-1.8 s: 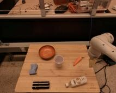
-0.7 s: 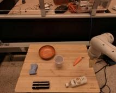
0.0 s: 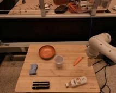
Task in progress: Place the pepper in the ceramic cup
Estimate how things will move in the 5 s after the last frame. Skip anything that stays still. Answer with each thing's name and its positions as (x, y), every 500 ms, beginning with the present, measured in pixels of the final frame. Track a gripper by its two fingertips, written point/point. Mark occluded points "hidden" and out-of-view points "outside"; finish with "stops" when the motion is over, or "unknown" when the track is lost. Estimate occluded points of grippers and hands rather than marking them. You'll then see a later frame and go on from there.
robot's right gripper: (88, 66)/(84, 53) (87, 65)/(82, 53) (86, 64)/(81, 52) (86, 63)/(80, 52) (85, 63)/(79, 52) (84, 62)/(78, 52) (84, 62)/(77, 52) (83, 62)/(76, 52) (82, 62)/(75, 53) (82, 63)/(74, 54) (81, 64)/(74, 56)

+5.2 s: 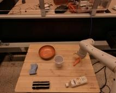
orange toy pepper: (78, 61) (78, 61) (78, 61) (78, 60) (76, 59) (73, 57) (71, 57) (69, 56) (65, 56) (61, 57) (60, 57)
robot's right gripper: (81, 65)/(74, 56) (82, 66)/(74, 57) (80, 64)/(76, 60) (78, 61)/(77, 60) (76, 59)/(75, 58) (74, 58)/(73, 57) (72, 57)/(71, 56) (69, 57)/(68, 56) (65, 56)/(64, 55) (62, 56)/(61, 55) (61, 56)/(60, 55)

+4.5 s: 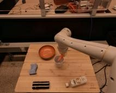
orange toy pepper: (61, 57) (60, 57) (59, 57) (59, 57) stops
robot's right gripper: (62, 56)/(61, 55) (61, 56)/(60, 55) (60, 56)/(58, 55) (59, 56)/(59, 55) (58, 56)/(58, 55) (59, 55)/(58, 55) (58, 55)/(58, 55) stops

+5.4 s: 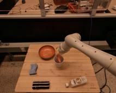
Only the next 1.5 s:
robot's right gripper: (58, 56)/(57, 56) (58, 56)/(57, 56) (60, 56)/(55, 57) (61, 55)/(50, 57)

